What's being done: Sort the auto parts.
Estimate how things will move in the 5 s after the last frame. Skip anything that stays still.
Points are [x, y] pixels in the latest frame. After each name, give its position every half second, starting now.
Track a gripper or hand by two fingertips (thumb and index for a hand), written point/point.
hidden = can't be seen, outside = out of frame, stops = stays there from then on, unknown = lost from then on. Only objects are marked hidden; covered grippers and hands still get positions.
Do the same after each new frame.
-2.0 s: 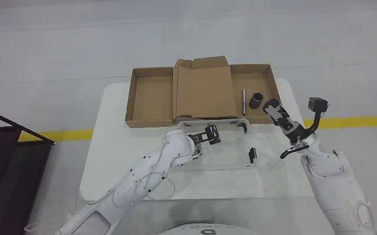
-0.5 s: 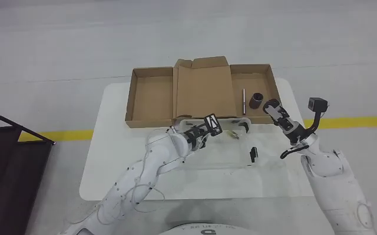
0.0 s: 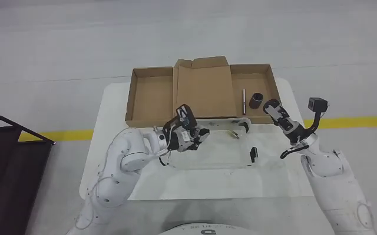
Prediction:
small brass fitting: [234, 135] [234, 135] [234, 135] [234, 135] [234, 135] hidden hidden hidden hidden [216, 132] [222, 127]
hand on the left: [209, 135]/[207, 129] [222, 143]/[216, 127] [206, 134]/[195, 116] [190, 126]/[174, 106] [177, 123]/[156, 101] [170, 117]/[148, 98] [167, 115]/[144, 96] stops
hand on the right: [267, 108]/[266, 105] [267, 108]/[266, 105] [258, 110]/[257, 103] [247, 115]/[250, 104] [230, 129]/[245, 113] [223, 138]/[235, 124] [227, 141]/[232, 130] [231, 140]/[234, 131] [229, 138]/[232, 131] [218, 136]/[223, 129] [220, 127]/[224, 123]
robot's left gripper: [209, 132]/[209, 133] [215, 128]/[222, 144] [216, 119]/[226, 141] [166, 103]/[183, 128] [153, 99]/[175, 122] [144, 95]/[167, 116] stops
robot's right gripper: [269, 109]/[268, 101] [269, 109]/[268, 101] [269, 109]/[268, 101] [252, 113]/[258, 101] [224, 138]/[244, 114] [219, 148]/[235, 125] [223, 140]/[234, 126] [224, 139]/[233, 128] [226, 137]/[232, 129] [214, 134]/[216, 131] [223, 123]/[222, 122]

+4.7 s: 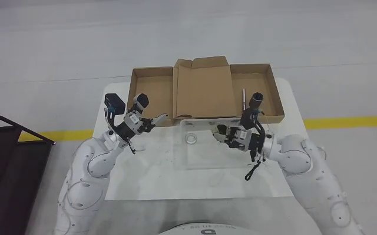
small brass fitting: [216, 132] [226, 123] [235, 113] [230, 112] [228, 110] [187, 103] [162, 100] [159, 104] [160, 109] [165, 109] [170, 108]
hand on the left: [167, 115]/[144, 96] [167, 115]/[144, 96] [167, 115]/[144, 96] [167, 115]/[144, 96] [149, 108]/[126, 95] [115, 114]/[100, 105] [100, 131]/[91, 112] [100, 131]/[91, 112] [100, 131]/[91, 112] [100, 131]/[91, 112] [108, 132]/[96, 112]
hand on the right: [213, 135]/[219, 127] [224, 123]/[228, 121] [234, 111]/[237, 114] [230, 109]/[232, 112] [227, 107]/[229, 110] [186, 100]/[189, 101] [161, 98]/[165, 97] [158, 103]/[163, 99] [154, 98]/[164, 94] [163, 84]/[171, 82] [217, 95]/[211, 92]
robot's left gripper: [144, 95]/[167, 116] [144, 95]/[167, 116] [144, 95]/[167, 116] [144, 95]/[167, 116] [129, 93]/[153, 110] [93, 105]/[115, 112] [83, 110]/[99, 133] stops
robot's right gripper: [213, 134]/[214, 131] [238, 111]/[235, 111] [241, 104]/[238, 105] [232, 106]/[230, 105] [228, 104]/[226, 103] [185, 97]/[186, 96] [157, 96]/[159, 96] [157, 102]/[160, 101] [148, 102]/[164, 96] [162, 78]/[165, 80] [240, 94]/[219, 87]

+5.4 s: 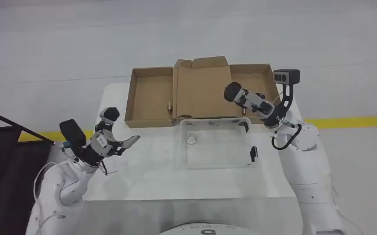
hand on the left: [140, 136]/[116, 110] [174, 140]/[150, 108] [181, 153]/[171, 117] [189, 148]/[190, 119] [192, 144]/[200, 118] [191, 142]/[199, 116] [191, 142]/[199, 116] [191, 145]/[197, 126] [190, 146]/[199, 132] [188, 146]/[195, 132] [186, 143]/[192, 133]
robot's left gripper: [112, 107]/[139, 137] [147, 105]/[175, 141] [168, 111]/[181, 153] [207, 133]/[191, 164] [193, 111]/[183, 147] [195, 110]/[186, 146] [195, 110]/[186, 146] [197, 118]/[185, 152] [199, 129]/[187, 152] [199, 130]/[189, 150] [194, 131]/[186, 145]

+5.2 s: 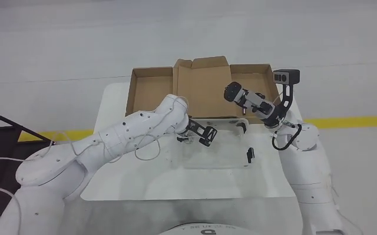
silver metal ring: [188, 139] [188, 139] hidden [190, 157] stops
hand on the left: [186, 142]/[191, 133] [187, 142]/[193, 134] [192, 145]/[199, 136] [192, 143]/[201, 135] [192, 149]/[202, 141] [193, 157]/[203, 148] [188, 159]/[196, 150] [187, 159]/[194, 152] [187, 159]/[194, 151] [189, 160]/[206, 142] [188, 161]/[204, 145]
robot's left gripper: [195, 128]/[187, 141] [196, 130]/[189, 141] [198, 133]/[192, 144] [200, 130]/[194, 140] [208, 142]/[201, 153] [209, 143]/[200, 156] [207, 139]/[194, 158] [202, 144]/[193, 158] [201, 144]/[193, 156] [206, 135]/[189, 160] [207, 139]/[188, 167]

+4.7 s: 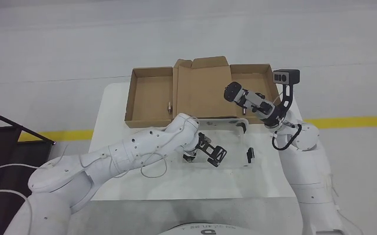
silver metal ring: [188, 157] [188, 158] [188, 159] [191, 160] [196, 155] [201, 144] [207, 133] [211, 124] [194, 108] [175, 101] [168, 104]
hand on the left: [189, 161]/[209, 141] [187, 161]/[200, 148] [186, 160]/[194, 153] [188, 161]/[197, 154] [192, 156]/[200, 150] [198, 145]/[204, 138] [204, 135]/[208, 126] [208, 126]/[211, 117] [191, 110]/[194, 101] [171, 102]/[173, 94] [165, 104]/[166, 97]
robot's left gripper: [208, 136]/[189, 164] [204, 139]/[187, 164] [201, 145]/[191, 161] [201, 149]/[194, 161] [199, 150]/[199, 151] [199, 128]/[199, 128] [212, 125]/[212, 125] [213, 113]/[213, 114] [212, 113]/[212, 113] [170, 93]/[170, 94] [165, 96]/[165, 96]

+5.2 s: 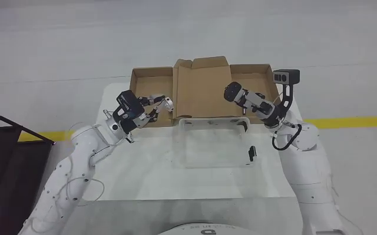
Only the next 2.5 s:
silver metal ring: [168, 104] [145, 106] [144, 99] [140, 94] [145, 93] [153, 92]
hand on the left: [165, 104]/[166, 97] [140, 108]/[144, 99] [139, 100]/[141, 92] [136, 96]/[137, 88] [144, 97]/[141, 88] [153, 98]/[142, 86]
robot's left gripper: [165, 96]/[166, 97] [144, 97]/[144, 97] [146, 91]/[146, 91] [121, 80]/[122, 80] [145, 92]/[146, 93] [133, 73]/[153, 94]

